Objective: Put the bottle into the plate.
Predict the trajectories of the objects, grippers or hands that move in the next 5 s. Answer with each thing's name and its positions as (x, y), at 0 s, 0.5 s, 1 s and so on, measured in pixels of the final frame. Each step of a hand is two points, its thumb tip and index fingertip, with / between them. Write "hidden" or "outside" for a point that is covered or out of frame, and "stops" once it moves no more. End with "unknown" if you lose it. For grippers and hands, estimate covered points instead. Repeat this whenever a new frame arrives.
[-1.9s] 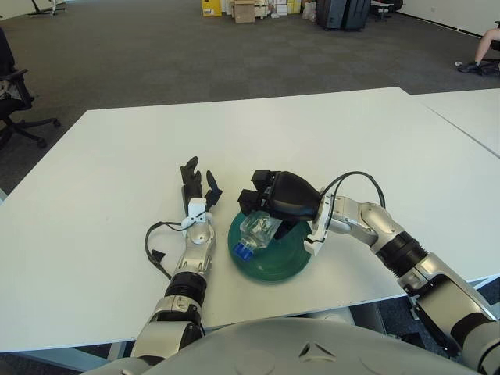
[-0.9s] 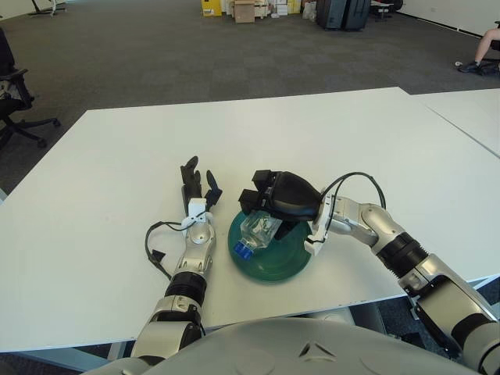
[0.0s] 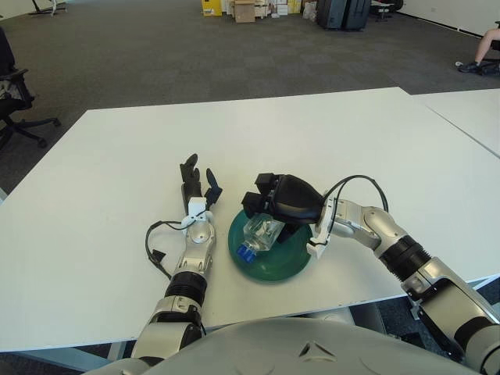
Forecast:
right robot hand: (279, 241)/(251, 217) (285, 242)/(256, 219) (283, 243)/(256, 219) (280, 246)/(253, 217) (278, 246)/(247, 211) (277, 246)/(239, 206) (278, 245)/(237, 204) (279, 245)/(237, 203) (269, 208)/(236, 160) (262, 160)/(247, 102) (283, 126)/(278, 78)

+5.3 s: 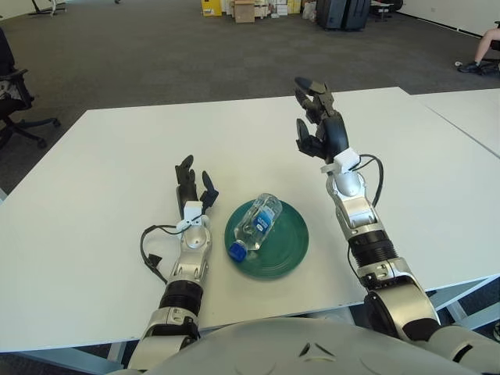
right robot hand: (298, 120)/(295, 79) (312, 116)/(306, 85) (320, 127)/(312, 103) (317, 128)/(309, 104) (316, 140)/(311, 119) (315, 154)/(314, 138) (313, 165)/(315, 151) (317, 162)/(319, 150) (320, 162)/(322, 150) stops

